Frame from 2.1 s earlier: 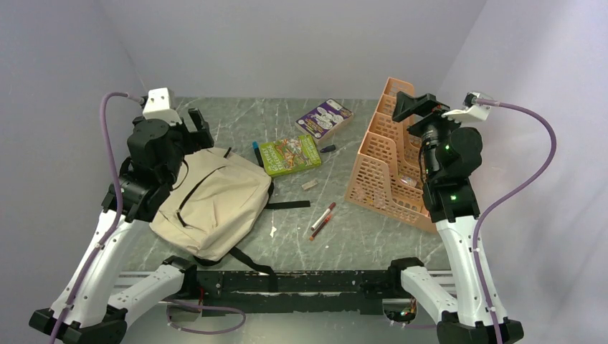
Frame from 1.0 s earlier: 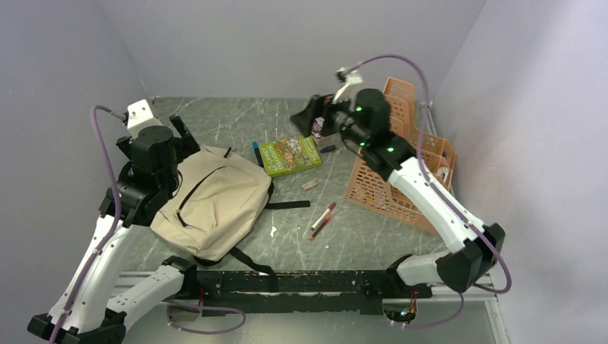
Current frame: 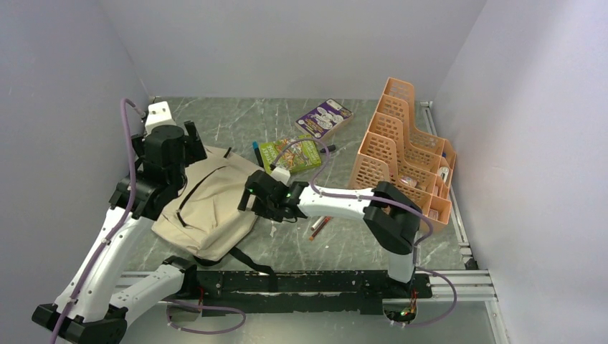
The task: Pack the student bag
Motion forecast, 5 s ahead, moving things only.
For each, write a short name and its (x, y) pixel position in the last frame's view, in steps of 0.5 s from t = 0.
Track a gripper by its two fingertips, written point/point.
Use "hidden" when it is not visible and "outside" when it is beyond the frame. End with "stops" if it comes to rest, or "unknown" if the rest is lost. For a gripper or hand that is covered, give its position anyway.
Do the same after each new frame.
beige backpack: (211, 202) (208, 201) (202, 191) (209, 167) (225, 159) (243, 160) (244, 162) (246, 163) (243, 161) stops
robot's left gripper: (161, 150)/(194, 141) (169, 152)/(202, 145) (156, 152)/(190, 145) (152, 152)/(186, 144) (160, 151)/(194, 144) (157, 156)/(185, 144) (178, 154)/(201, 143) (185, 152)/(206, 145) (198, 149)/(198, 149) (195, 132)/(195, 132) (203, 136)/(204, 136)
robot's right gripper: (240, 207)/(264, 215) (240, 212)/(252, 216) (222, 189)/(224, 189) (237, 148)/(238, 147) (259, 140)/(260, 139) (289, 156)/(297, 155) (297, 142)/(315, 141) (288, 138)/(306, 136) (293, 147)/(311, 147) (292, 164)/(314, 171) (277, 187)/(298, 196)

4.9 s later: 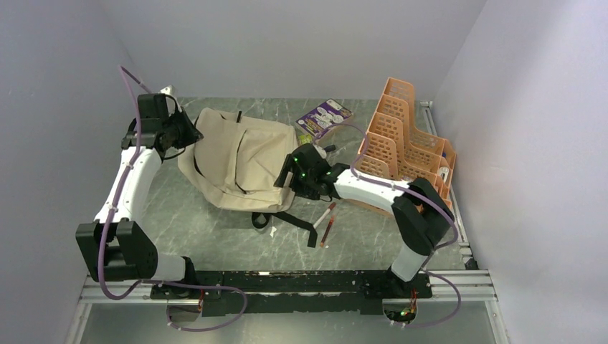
beige backpack: (239, 160) (239, 159) (216, 131) (192, 103) (189, 107) (200, 136) (212, 164) stops
robot's left gripper: (203, 136)/(203, 136) (203, 135)/(203, 135) (188, 80)/(189, 79) (162, 71)/(163, 71) (171, 133)/(172, 132) (187, 172)/(188, 172) (171, 181)/(191, 167) (193, 153)/(213, 148) (214, 161)/(232, 160) (219, 164)/(236, 164) (224, 161)/(240, 161)
robot's right gripper: (276, 184)/(297, 193) (282, 188)/(283, 188) (277, 127)/(277, 127) (246, 98)/(246, 98) (229, 113)/(230, 112) (240, 122)/(251, 117) (261, 129)/(277, 130) (255, 172)/(269, 176) (252, 176)/(265, 181) (252, 169)/(252, 169) (249, 162)/(249, 162)

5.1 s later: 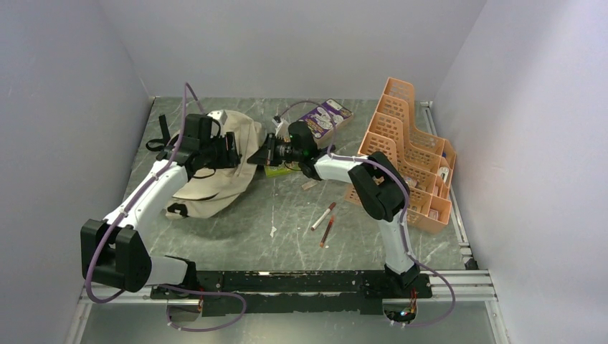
robot's left gripper: (225, 162)/(240, 161) (224, 189)/(228, 188) (234, 205)/(236, 204) (220, 177)/(232, 173) (198, 145)/(215, 138) (193, 158)/(210, 151) (206, 170)/(223, 165) (221, 165)/(232, 163) (223, 158)/(229, 157) (208, 158)/(218, 156) (183, 168)/(198, 163)

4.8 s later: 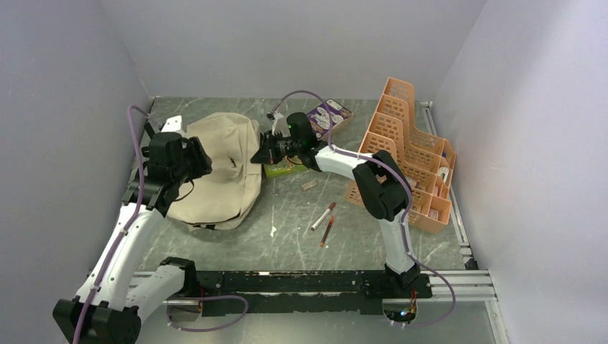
beige backpack: (217, 173) (227, 165) (235, 162) stops
robot's left gripper: (196, 163)/(210, 160) (160, 176)/(180, 166) (166, 175)/(181, 164) (182, 163)/(191, 154) (183, 163)/(192, 155) (186, 156)/(186, 156) (189, 147)/(189, 147) (191, 153)/(191, 153) (191, 168)/(192, 167) (190, 188)/(190, 188) (195, 202)/(195, 202)
robot's right gripper: (252, 160)/(252, 160) (269, 157)/(269, 157) (283, 157)/(283, 157) (282, 158)/(282, 158) (281, 158)/(281, 158) (281, 158)/(288, 157) (259, 126)/(271, 123) (214, 161)/(221, 157) stops

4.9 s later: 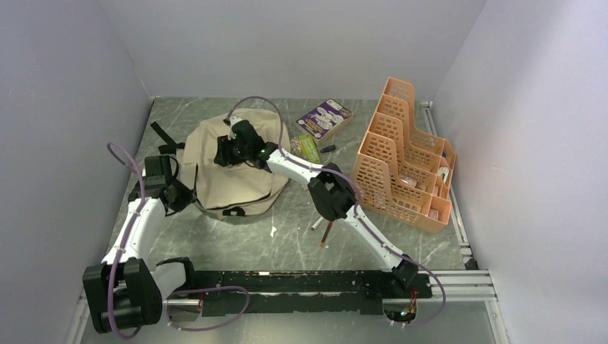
robot's left gripper: (193, 200)/(193, 200) (198, 199)/(201, 195) (176, 178)/(189, 166) (172, 177)/(185, 165) (172, 177)/(185, 165) (172, 178)/(185, 166) (173, 180)/(186, 168) (174, 191)/(188, 179) (186, 201)/(199, 189) (195, 196)/(200, 191) (197, 194)/(197, 194)
robot's right gripper: (216, 161)/(226, 158) (223, 167)/(232, 162) (223, 191)/(226, 178) (205, 215)/(204, 198) (197, 214)/(198, 198) (195, 211)/(196, 199) (196, 206)/(196, 205) (199, 209)/(199, 209) (198, 199)/(198, 199) (198, 200)/(198, 200) (205, 206)/(205, 206)

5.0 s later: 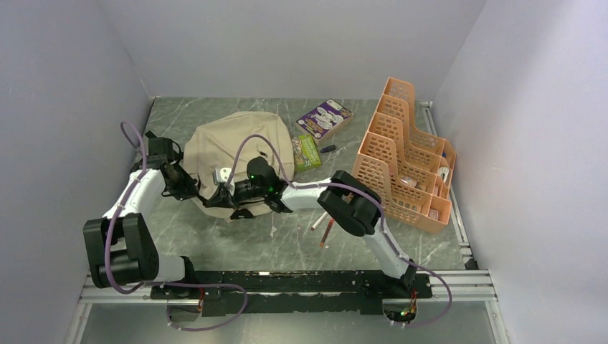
beige backpack: (238, 164) (233, 165) (227, 165) stops
robot's left gripper: (197, 194)/(197, 194) (186, 190)/(186, 189) (176, 186)/(176, 186) (178, 184)/(178, 184) (179, 184)/(179, 184) (180, 184)/(180, 184) (180, 184)/(180, 183) (181, 186)/(182, 186) (180, 186)/(181, 186) (172, 188)/(184, 174) (183, 193)/(198, 174)
robot's right gripper: (205, 206)/(205, 206) (224, 205)/(224, 205) (254, 191)/(254, 191) (231, 198)/(235, 196) (212, 220)/(224, 219) (207, 217)/(222, 218) (211, 213)/(214, 214) (227, 218)/(227, 218) (257, 207)/(257, 207) (262, 199)/(263, 199) (237, 207)/(237, 207)

